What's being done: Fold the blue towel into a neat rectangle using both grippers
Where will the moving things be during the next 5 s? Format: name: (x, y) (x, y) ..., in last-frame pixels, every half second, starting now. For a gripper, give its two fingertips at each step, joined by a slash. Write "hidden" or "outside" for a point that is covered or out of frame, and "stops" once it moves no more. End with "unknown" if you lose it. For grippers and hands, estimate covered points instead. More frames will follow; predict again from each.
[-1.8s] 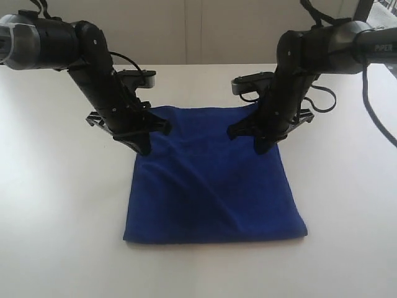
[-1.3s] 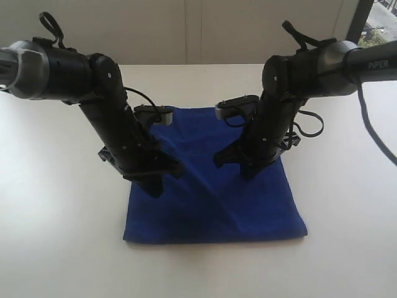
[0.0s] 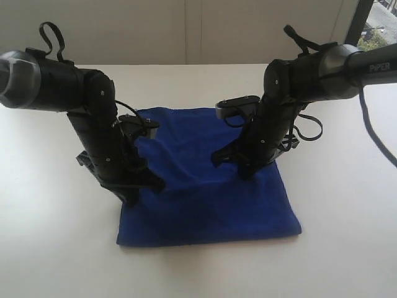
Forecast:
blue towel: (205, 174) (205, 174) (205, 174) (205, 174) (205, 174) (205, 175) (205, 176) (205, 176) (204, 176) (203, 176) (199, 183)
robot's left gripper: (133, 203)/(135, 204) (138, 163)/(140, 164) (136, 183)/(138, 184) (142, 229)/(144, 230) (143, 234)/(145, 235) (141, 239)/(143, 240) (116, 205)/(118, 207) (125, 216)/(135, 241) (126, 228)/(133, 256) (127, 244)/(128, 251) (120, 246)/(120, 249)
robot's right gripper: (242, 177)/(242, 177) (244, 149)/(244, 149) (258, 166)/(258, 166) (281, 222)/(281, 222) (278, 220)/(278, 220) (284, 232)/(284, 232) (288, 204)/(288, 204) (287, 235)/(287, 214) (290, 247)/(287, 220) (289, 248)/(288, 236) (287, 238)/(287, 237)

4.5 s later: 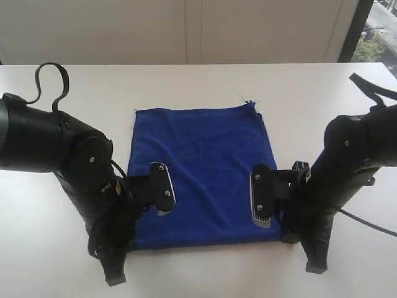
blue towel: (203, 176) (199, 183) (197, 187) (198, 190) (198, 186) (198, 182) (198, 178) (198, 175) stops
robot's left gripper: (127, 244)/(128, 251) (120, 246)/(120, 249) (84, 288)/(84, 292) (100, 197)/(100, 201) (110, 160)/(111, 163) (118, 142)/(119, 145) (124, 134)/(125, 137) (114, 125)/(122, 150) (103, 127)/(105, 128) (108, 164)/(110, 164) (106, 163)/(108, 163)
robot's right gripper: (289, 248)/(288, 236) (287, 238)/(287, 237) (297, 283)/(297, 282) (288, 199)/(288, 198) (277, 155)/(277, 154) (273, 137)/(273, 136) (267, 133)/(267, 132) (256, 142)/(266, 116) (289, 138)/(289, 138) (291, 178)/(291, 178) (285, 196)/(285, 196)

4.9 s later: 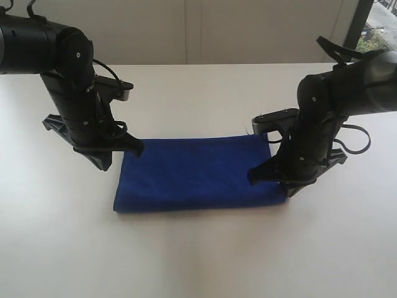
robot's left gripper: (105, 164)/(107, 164) (106, 161)/(108, 162) (77, 152)/(79, 153) (43, 158)/(46, 158) (45, 153)/(48, 154) (45, 164)/(48, 165) stops
robot's right gripper: (285, 194)/(285, 194) (278, 201)/(278, 201) (289, 180)/(289, 180) (329, 166)/(329, 166) outside outside outside outside outside outside outside

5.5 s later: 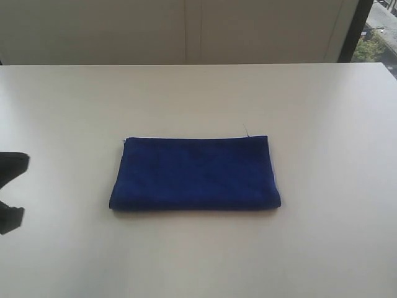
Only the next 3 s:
robot's left gripper: (20, 159)/(23, 161) outside outside outside stops

